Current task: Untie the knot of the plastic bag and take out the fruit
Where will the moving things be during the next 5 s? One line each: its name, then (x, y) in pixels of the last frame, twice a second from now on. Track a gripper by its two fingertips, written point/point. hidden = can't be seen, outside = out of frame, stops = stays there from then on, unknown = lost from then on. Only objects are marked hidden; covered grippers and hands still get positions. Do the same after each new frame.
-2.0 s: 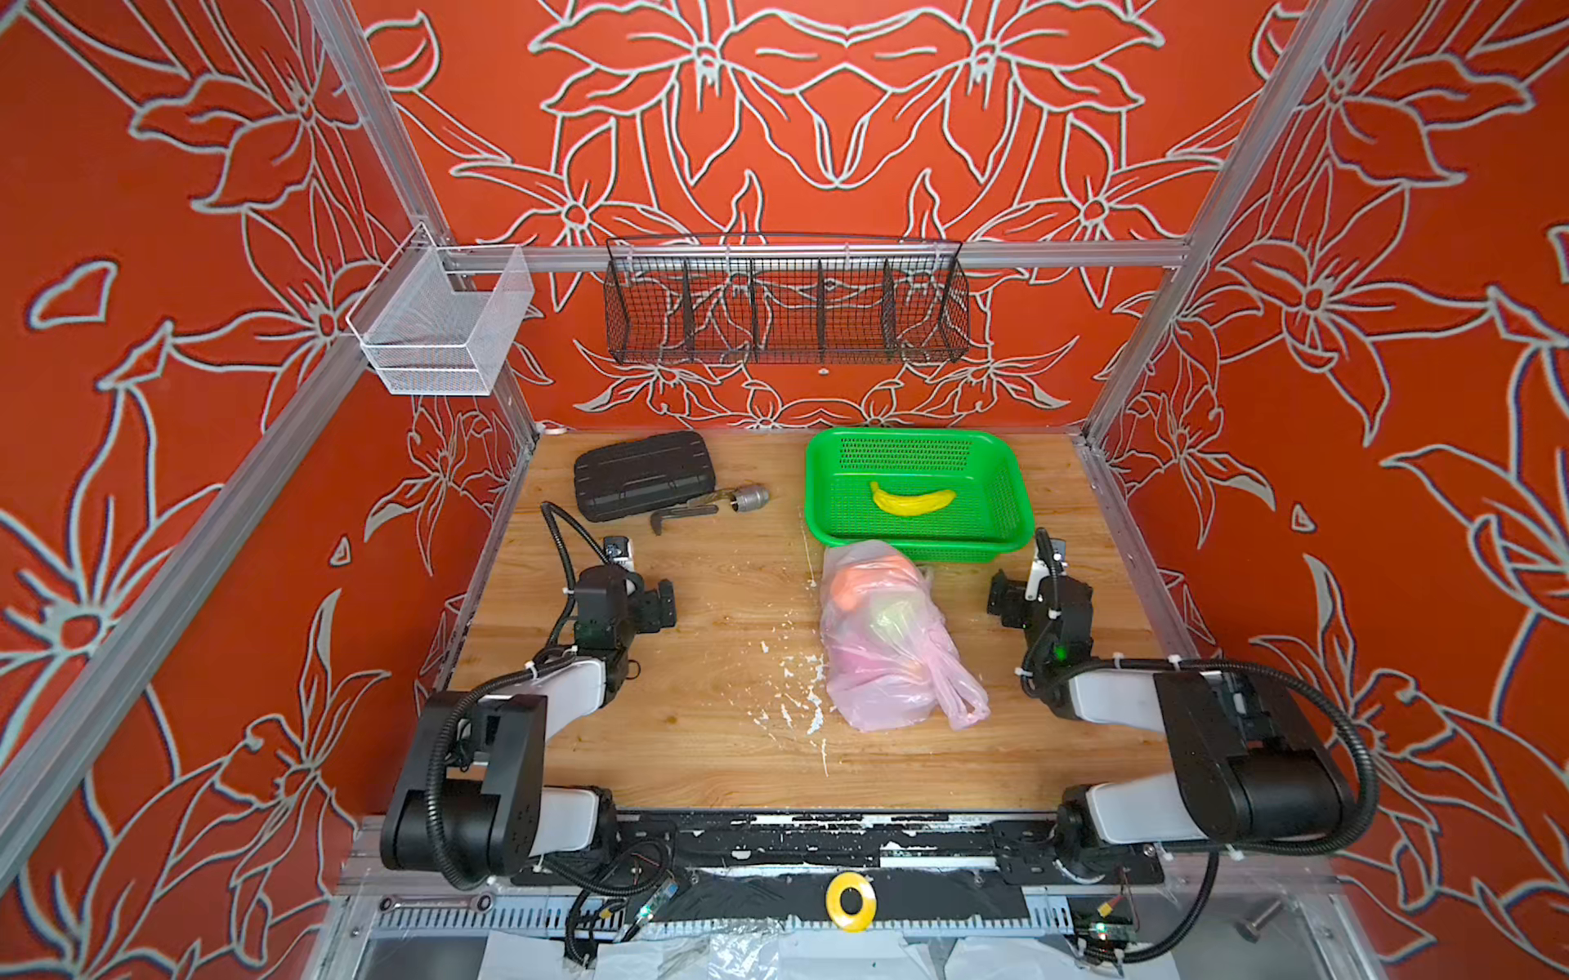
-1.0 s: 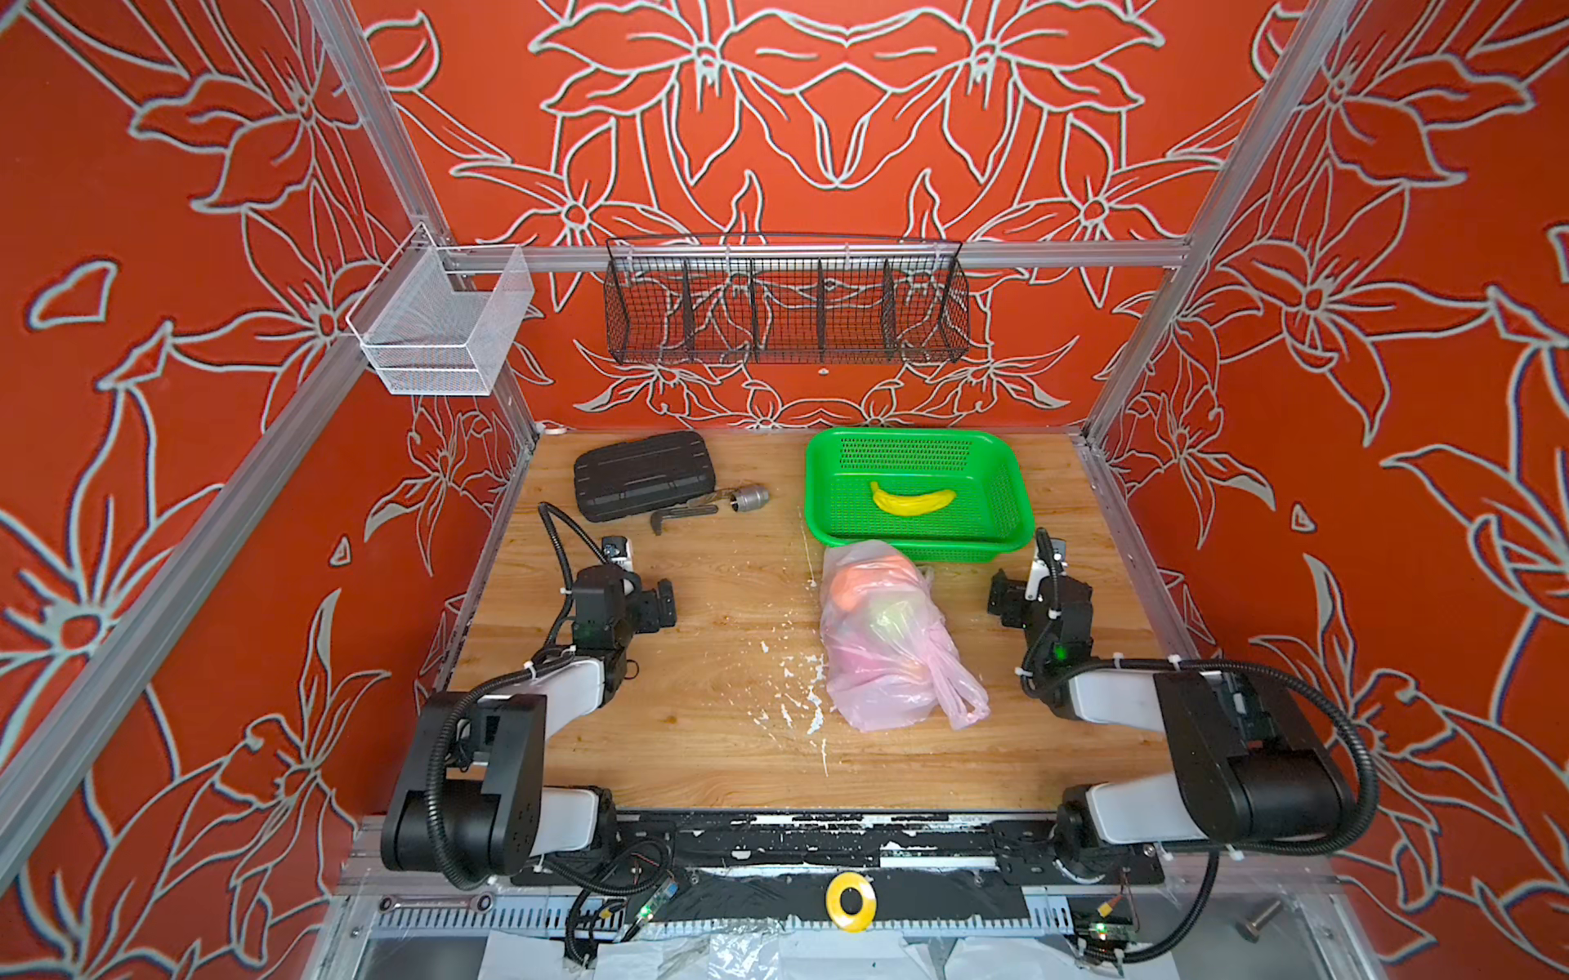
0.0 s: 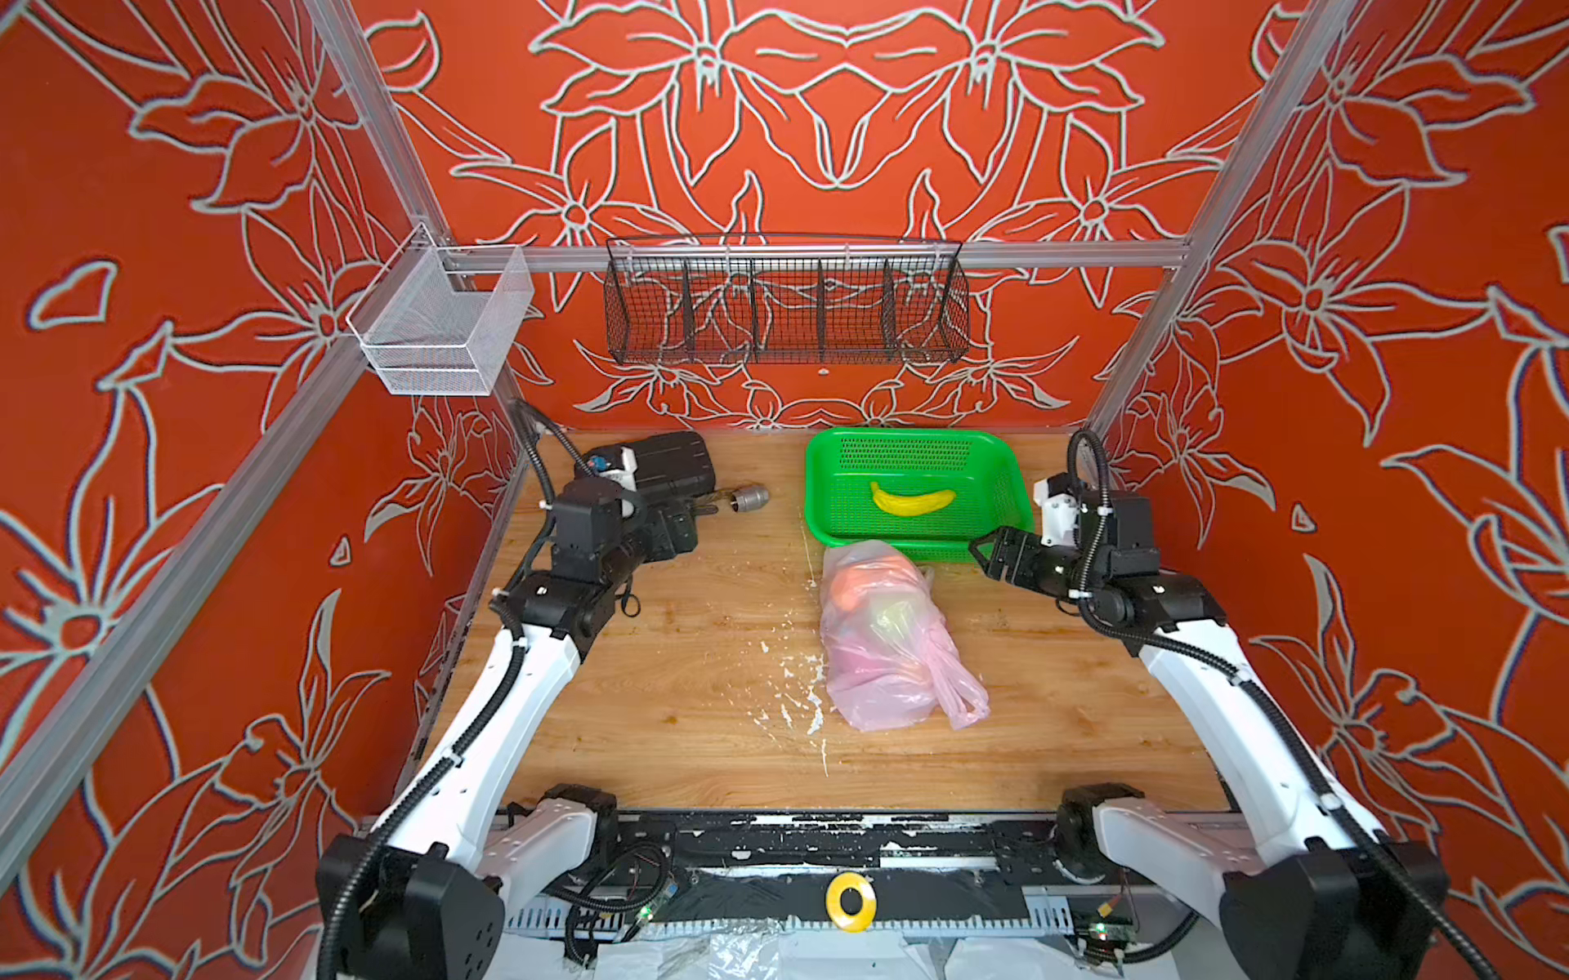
left gripper: (696, 539)/(694, 507) (833, 581)/(843, 566) (869, 597)/(879, 583) (905, 613)/(915, 600) (927, 622)/(937, 610) (896, 604)/(905, 591) (865, 586)/(873, 571) (870, 568)/(880, 556) (900, 583)/(910, 573) (895, 563)/(905, 551) (873, 532)/(883, 517)
right gripper: (985, 571)/(971, 544) (971, 622)/(954, 603) (963, 626)/(949, 609) (955, 629)/(945, 615) (949, 632)/(941, 620) (962, 628)/(956, 615) (975, 624)/(970, 610) (973, 622)/(966, 608) (971, 620)/(964, 605) (985, 612)/(978, 595) (985, 615)/(973, 595)

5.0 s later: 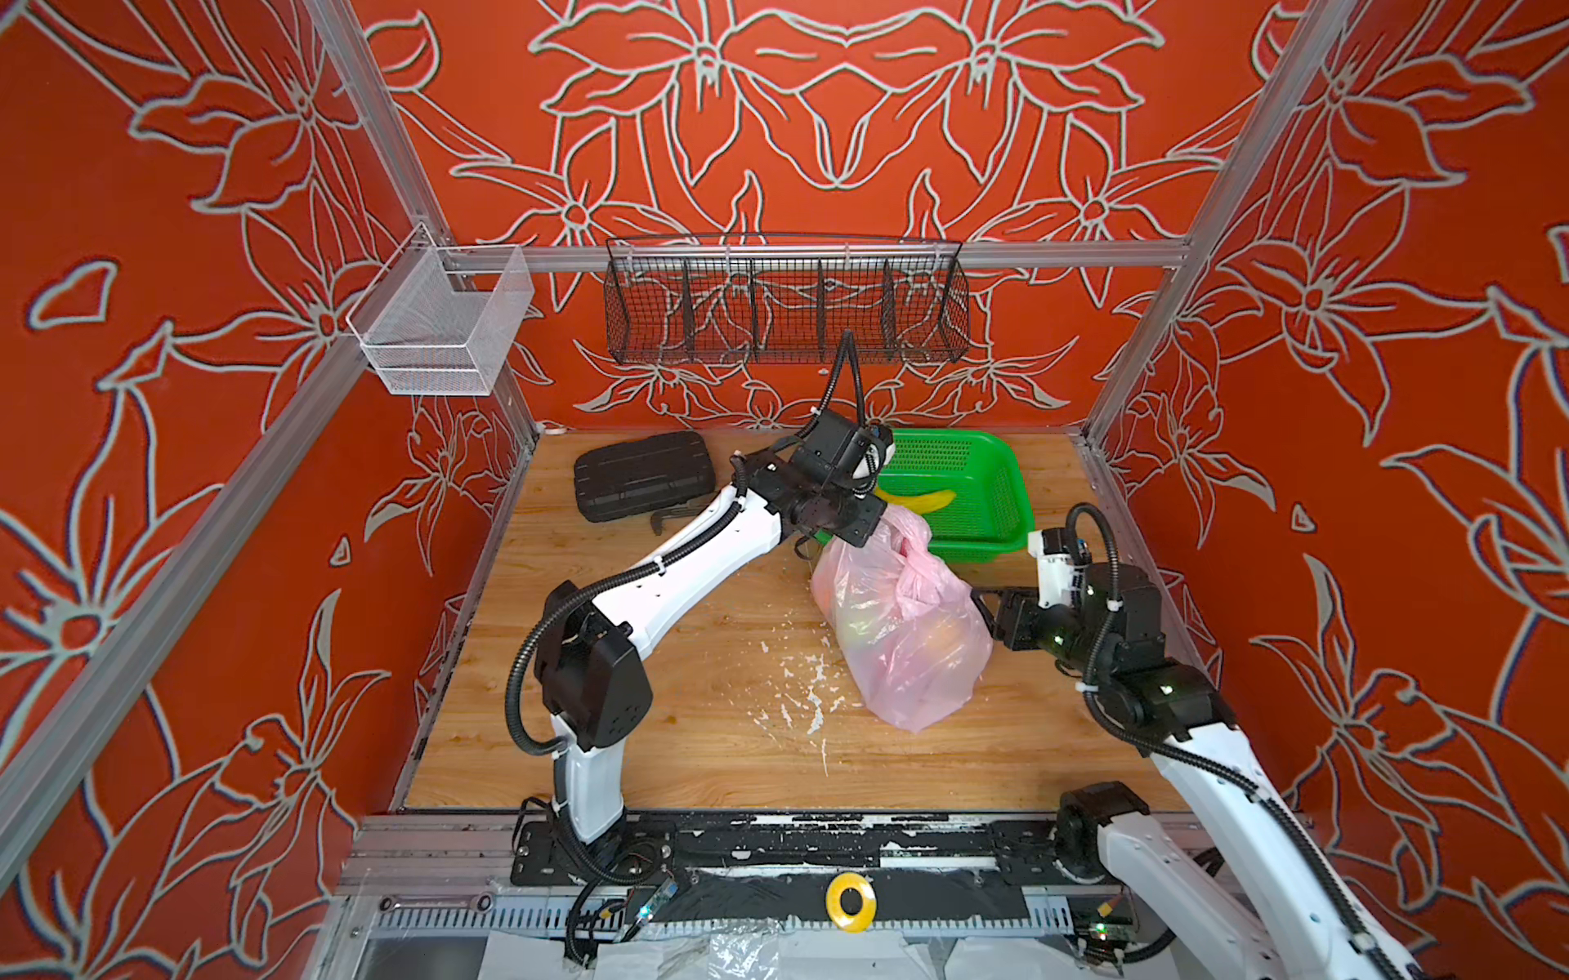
pink plastic bag: (900, 622) (901, 626) (897, 633) (893, 635) (886, 635) (883, 640) (884, 639) (885, 635) (884, 628) (883, 620) (863, 608)
left gripper: (873, 532)/(883, 517) (872, 535)/(882, 520) (867, 547)/(877, 533) (859, 553)/(868, 538) (826, 564)/(831, 547) (842, 552)/(855, 537) (850, 544)/(864, 533) (853, 538)/(865, 532) (845, 529)/(855, 520) (836, 519)/(841, 505) (848, 492)/(853, 475)
right gripper: (985, 615)/(973, 595) (949, 598)/(930, 572) (938, 602)/(921, 581) (929, 604)/(913, 588) (939, 589)/(931, 574) (938, 589)/(928, 575) (945, 590)/(936, 576) (956, 590)/(947, 576) (949, 571)/(936, 553) (937, 546)/(919, 524) (941, 649)/(910, 615)

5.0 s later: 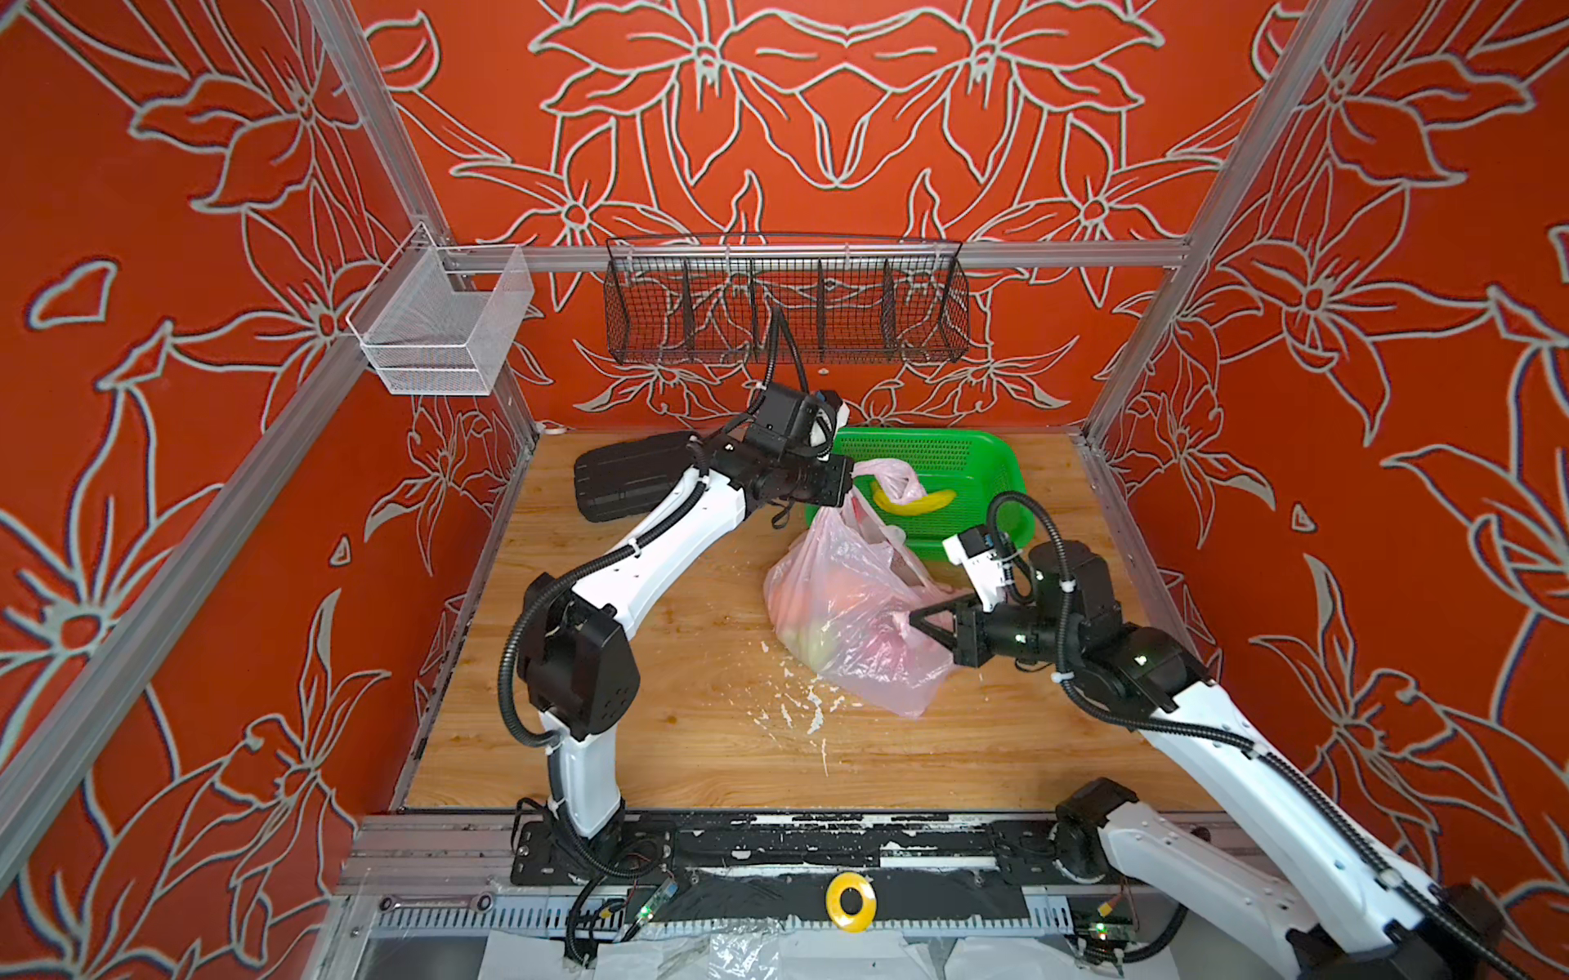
left gripper: (848, 492)/(853, 475) (870, 495)/(878, 483) (827, 527)/(830, 505) (867, 576)/(867, 553) (848, 584)/(852, 569) (808, 603)/(815, 589) (777, 627)/(782, 612) (848, 612)/(870, 578) (868, 561)/(892, 544) (846, 525)/(862, 508) (824, 490)/(831, 473)
right gripper: (941, 649)/(910, 615) (949, 659)/(922, 627) (914, 564)/(893, 535) (898, 580)/(882, 556) (919, 563)/(911, 545) (959, 539)/(953, 522) (961, 539)/(951, 524) (985, 563)/(956, 527) (971, 598)/(937, 563) (954, 620)/(923, 591) (937, 642)/(909, 618)

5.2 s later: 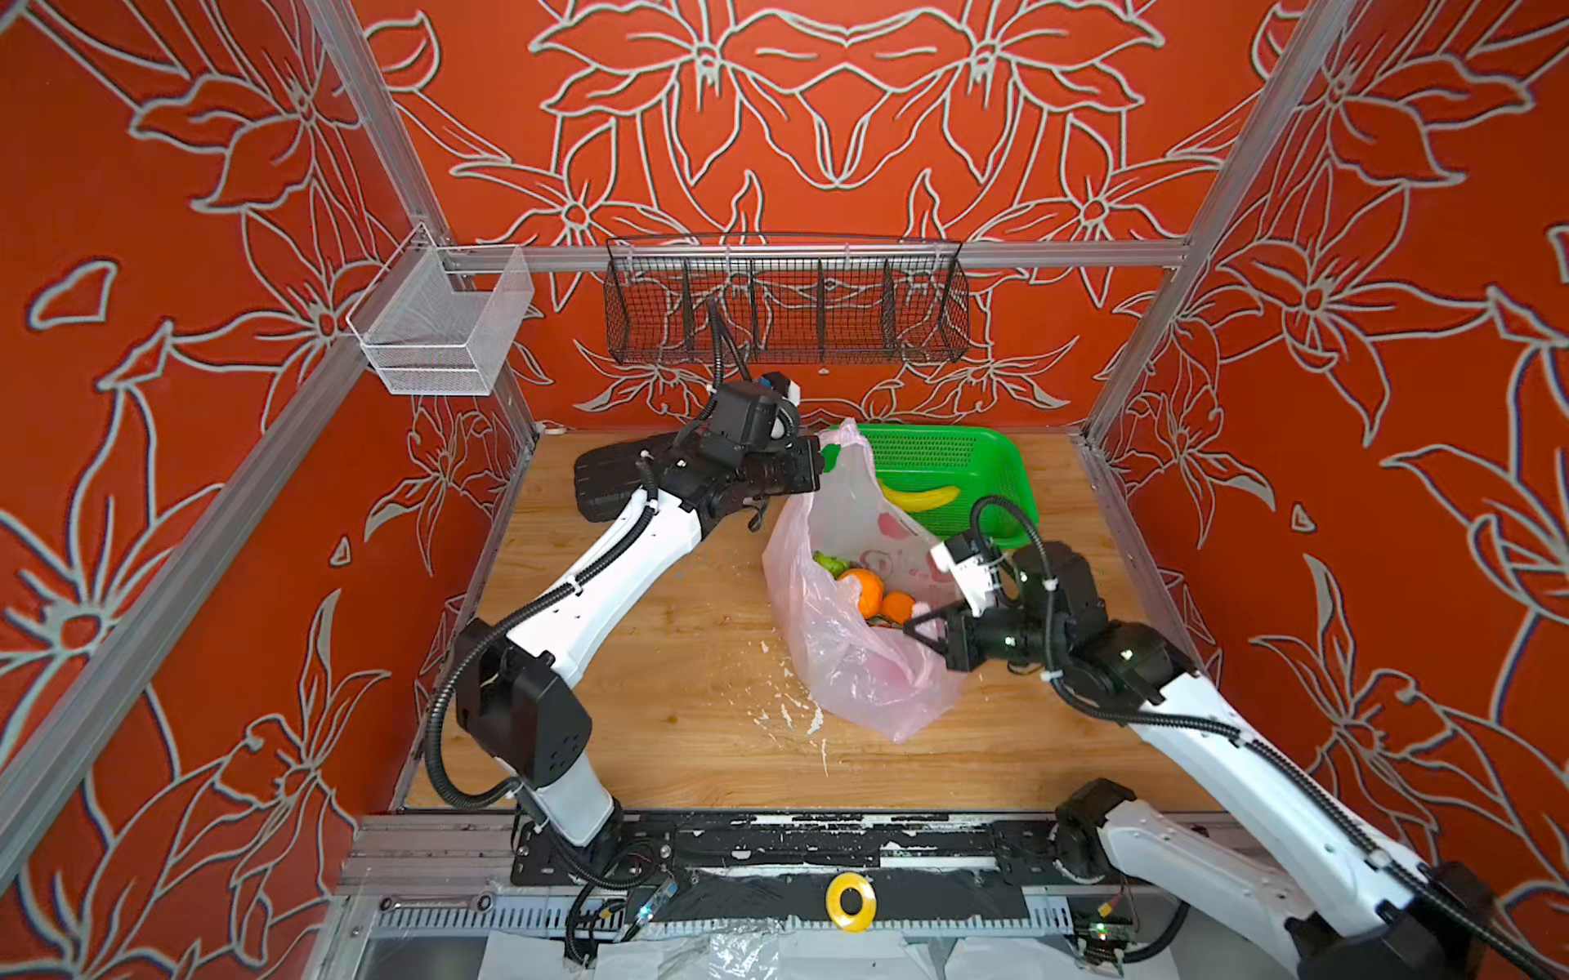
pink plastic bag: (863, 600) (861, 620) (868, 612) (878, 617) stops
left gripper: (816, 478)/(821, 461) (815, 500)/(820, 483) (813, 550)/(820, 529) (830, 618)/(835, 594) (840, 631)/(844, 613) (822, 670)/(827, 652) (815, 681)/(820, 658) (820, 651)/(825, 622) (812, 638)/(817, 613) (814, 648)/(819, 624) (814, 654)/(819, 634)
right gripper: (932, 649)/(905, 627) (932, 733)/(912, 712) (926, 670)/(901, 640) (914, 628)/(900, 603) (914, 629)/(904, 606) (909, 594)/(899, 573) (906, 566)/(888, 539) (903, 581)/(876, 544) (879, 680)/(856, 654) (876, 731)/(854, 714) (864, 661)/(842, 630)

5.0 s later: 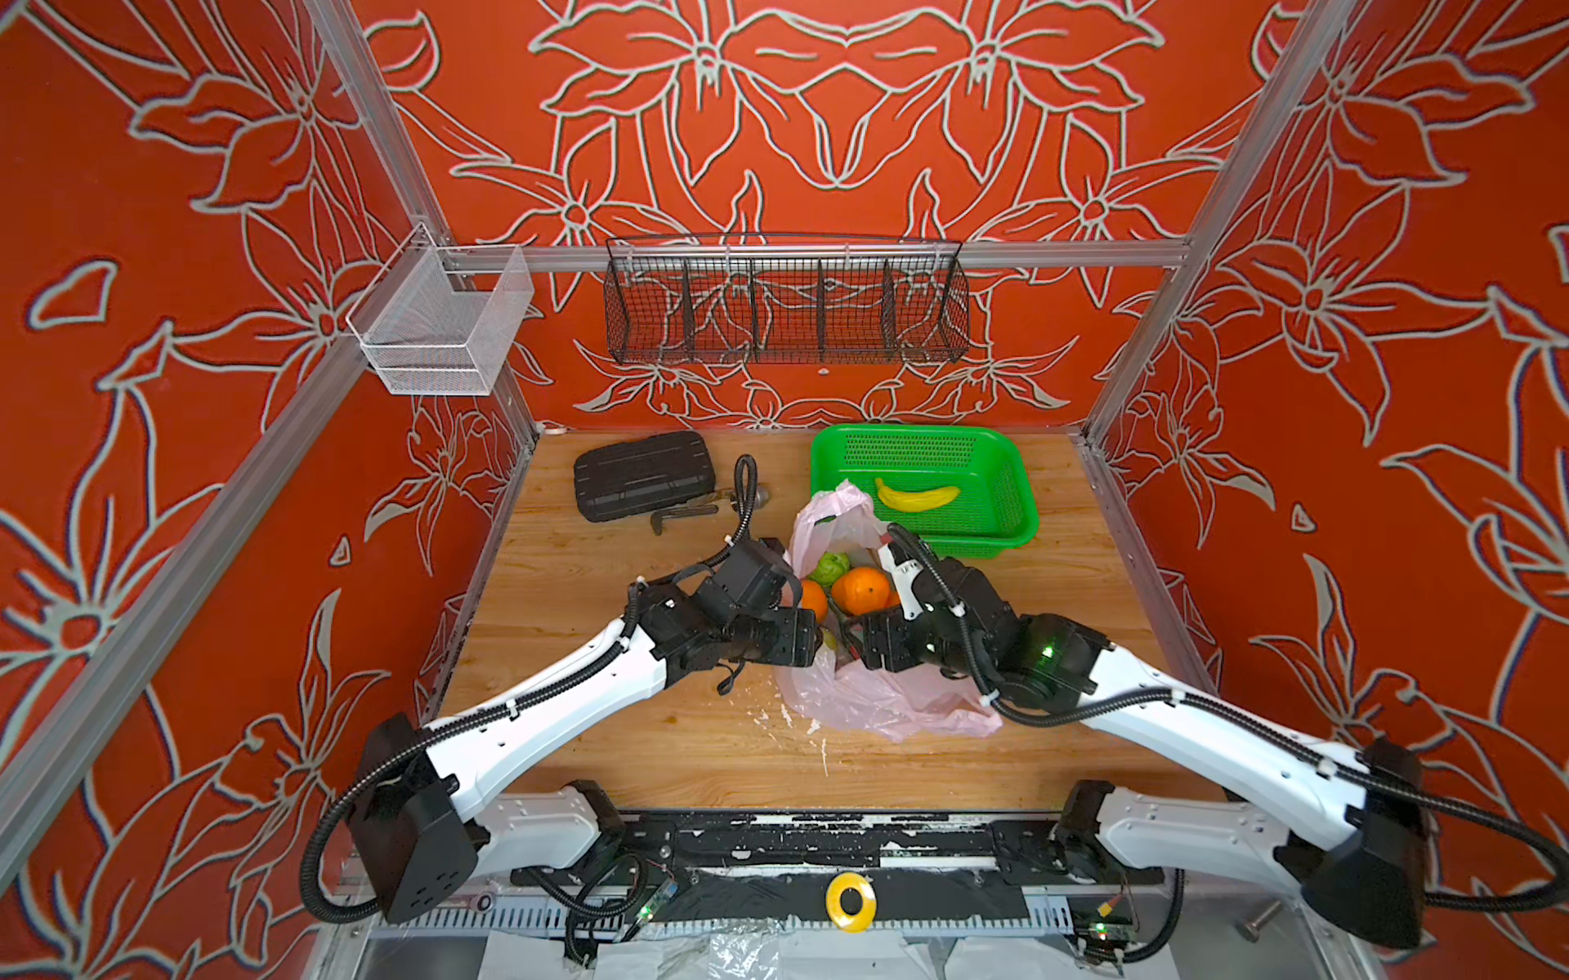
orange: (865, 590) hidden hidden hidden (852, 590) (876, 568) (932, 514) (965, 479) (969, 486) (973, 503) (976, 519)
left gripper: (814, 654)/(819, 635) (811, 656)/(816, 636) (809, 657)/(814, 637) (808, 657)/(814, 636) (805, 654)/(815, 629) (814, 651)/(836, 619) (836, 653)/(869, 617) (845, 648)/(876, 612) (856, 639)/(885, 603) (863, 629)/(891, 595) (870, 620)/(897, 588)
right gripper: (863, 657)/(841, 625) (852, 637)/(835, 605) (847, 623)/(834, 590) (850, 617)/(841, 581) (858, 612)/(848, 572) (887, 590)/(871, 549) (936, 534)/(920, 493) (964, 493)/(952, 457) (962, 494)/(954, 462) (959, 504)/(954, 472) (956, 514)/(954, 483)

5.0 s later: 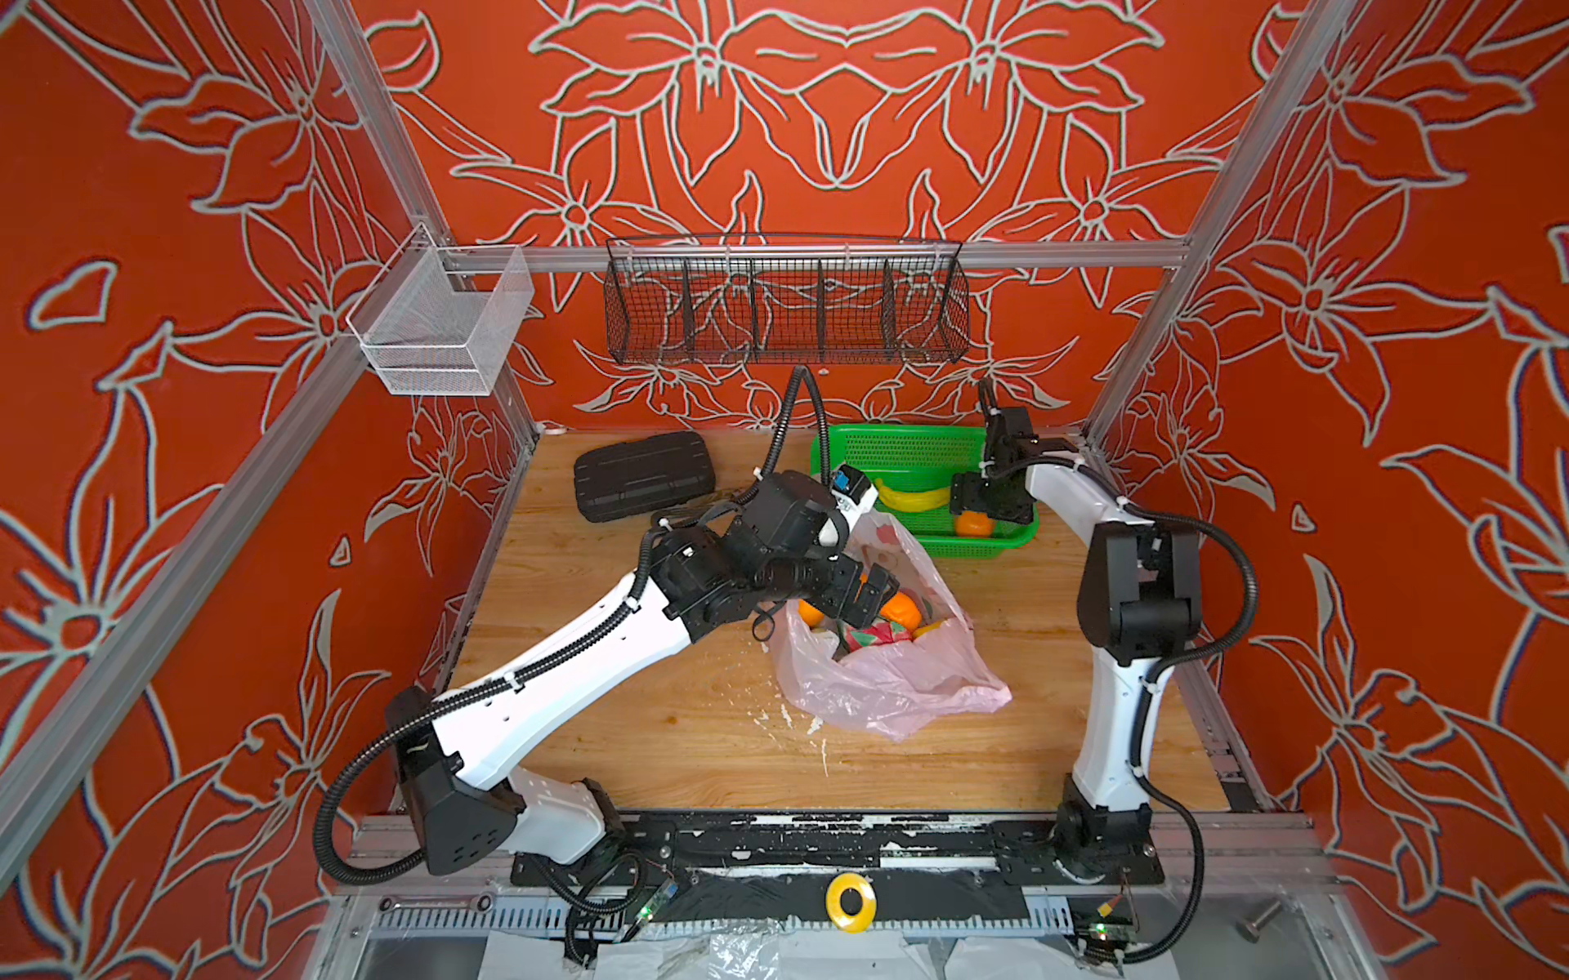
pink plastic bag: (883, 620) (883, 620) (882, 620) (879, 626) (877, 645) stops
left gripper: (870, 620)/(897, 588) (835, 635)/(851, 601) (806, 649)/(813, 616) (811, 661)/(817, 638) (807, 681)/(811, 667) (801, 688)/(807, 675) (785, 692)/(792, 674) (772, 704)/(777, 684) stops
right gripper: (956, 514)/(954, 483) (942, 547)/(926, 510) (905, 612)/(877, 574) (857, 680)/(843, 647) (856, 727)/(844, 700) (856, 720)/(845, 692) (825, 678)/(819, 648) (802, 671)/(797, 639) stops

